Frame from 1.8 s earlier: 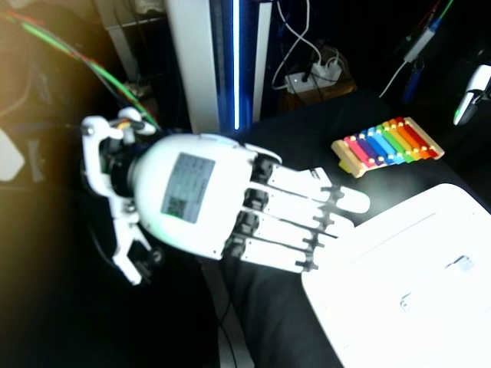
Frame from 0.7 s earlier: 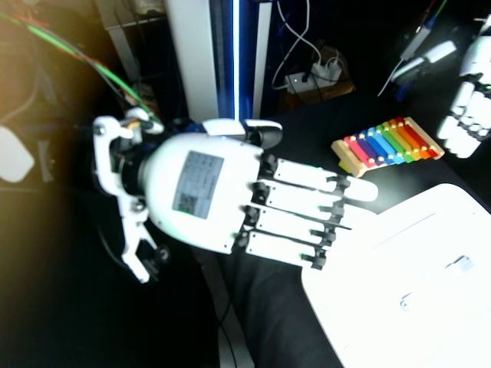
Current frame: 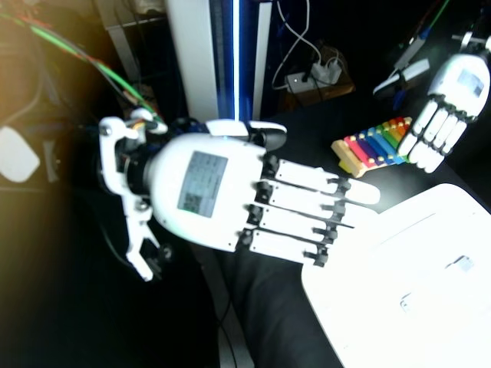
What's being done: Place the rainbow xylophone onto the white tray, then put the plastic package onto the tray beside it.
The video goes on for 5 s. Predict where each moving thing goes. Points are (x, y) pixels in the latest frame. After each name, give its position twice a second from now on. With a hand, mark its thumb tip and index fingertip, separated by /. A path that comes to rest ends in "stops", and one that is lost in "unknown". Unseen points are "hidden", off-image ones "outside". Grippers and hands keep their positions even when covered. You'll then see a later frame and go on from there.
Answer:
rainbow xylophone: (387, 146) (387, 146) (387, 146) (387, 144) (386, 143) (387, 146) (386, 149) (385, 149) (387, 149) (403, 149) (430, 140)
left robot hand: (285, 136)/(379, 196) (287, 136)/(380, 196) (288, 134)/(381, 191) (286, 132)/(381, 190) (286, 131)/(381, 188) (286, 132)/(381, 188) (285, 135)/(379, 188) (285, 141)/(378, 188) (282, 146)/(376, 189) (285, 147)/(378, 188) (285, 149)/(379, 189)
right robot hand: (374, 94)/(400, 154) (367, 101)/(389, 164) (361, 104)/(377, 169) (359, 110)/(377, 177) (358, 116)/(378, 183) (360, 125)/(377, 184) (360, 126)/(373, 181) (359, 126)/(370, 180) (361, 127)/(371, 177) (376, 126)/(390, 173) (401, 114)/(423, 164)

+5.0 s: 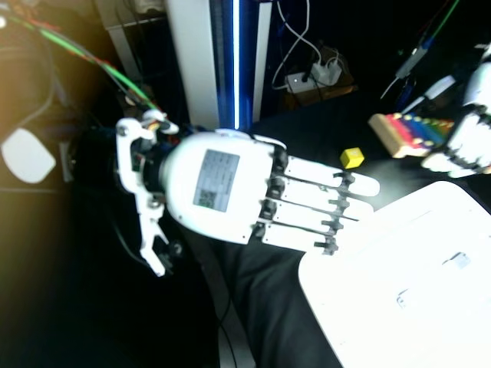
rainbow xylophone: (430, 140) (459, 159) (452, 218) (461, 243) (462, 259) (450, 259) (447, 261) stops
left robot hand: (285, 149)/(379, 189) (283, 150)/(379, 189) (281, 151)/(377, 189) (284, 144)/(384, 176) (286, 138)/(389, 168) (287, 136)/(390, 165) (288, 134)/(391, 162) (290, 129)/(394, 159) (278, 122)/(385, 161) (263, 116)/(373, 164) (248, 130)/(337, 186)
right robot hand: (401, 114)/(423, 164) (426, 139)/(454, 185) (414, 192)/(449, 256) (422, 214)/(471, 284) (423, 228)/(479, 301) (413, 232)/(464, 303) (412, 236)/(465, 307) (400, 228)/(471, 317) (407, 189)/(481, 271) (419, 142)/(489, 211) (427, 125)/(489, 192)

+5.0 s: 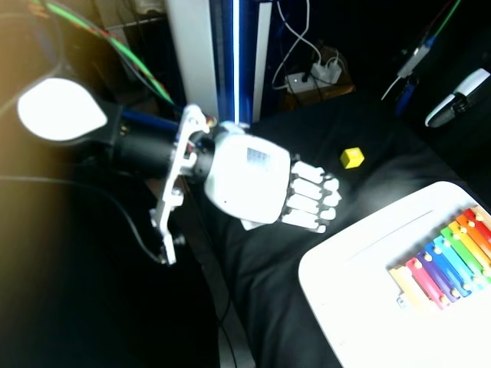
white plastic package: (285, 199) (285, 199) (285, 199) (285, 199) (285, 199) (285, 199) (285, 199) (285, 199) (279, 194) (273, 189) (274, 189)
left robot hand: (248, 130)/(337, 186) (247, 133)/(325, 190) (243, 149)/(322, 190) (240, 154)/(320, 191) (238, 161)/(314, 206) (239, 167)/(311, 215) (242, 173)/(308, 223) (244, 178)/(305, 230) (249, 185)/(296, 223) (253, 192)/(288, 217) (254, 192)/(289, 218)
right robot hand: (427, 125)/(489, 192) (420, 116)/(489, 176) (419, 120)/(489, 176) (415, 119)/(489, 173) (409, 118)/(488, 165) (405, 118)/(483, 164) (402, 119)/(477, 166) (398, 120)/(472, 168) stops

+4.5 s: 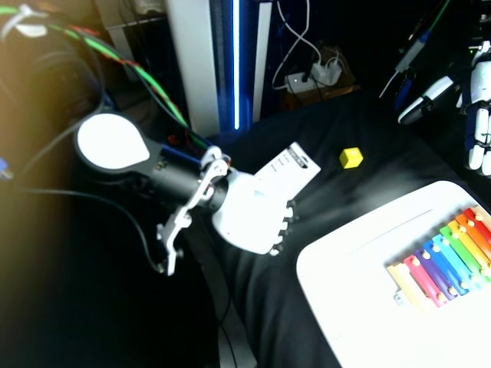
white plastic package: (273, 189) (274, 189) (274, 190) (277, 190) (287, 191) (296, 192) (319, 198) (367, 202) (400, 213) (419, 227) (418, 246)
left robot hand: (253, 192)/(288, 217) (254, 192)/(289, 218) (255, 193)/(291, 219) (257, 193)/(295, 219) (267, 192)/(309, 219) (275, 192)/(321, 220) (296, 194)/(348, 229) (341, 198)/(398, 233) (372, 213)/(429, 245) (390, 231)/(444, 260) (391, 250)/(440, 279)
right robot hand: (400, 122)/(473, 169) (399, 123)/(470, 169) (398, 124)/(468, 170) (397, 125)/(466, 171) (398, 125)/(466, 171) (398, 126)/(466, 172) (396, 125)/(464, 171) (395, 124)/(465, 171) (397, 126)/(468, 170) (400, 125)/(476, 166) (403, 120)/(487, 160)

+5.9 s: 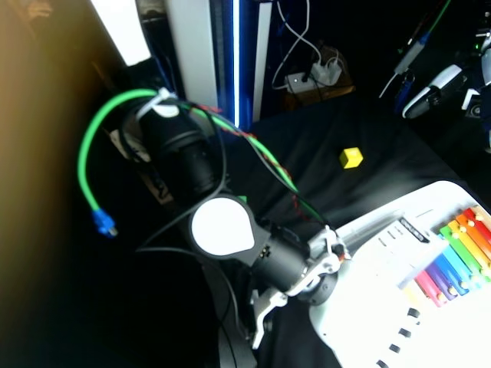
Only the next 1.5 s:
white plastic package: (385, 264) (381, 258) (381, 272) (380, 286)
left robot hand: (363, 263)/(407, 297) (361, 245)/(466, 336) (351, 187)/(477, 251) (341, 130)/(489, 167)
right robot hand: (404, 116)/(489, 156) (406, 117)/(489, 156) (412, 111)/(489, 155) (419, 104)/(489, 154)

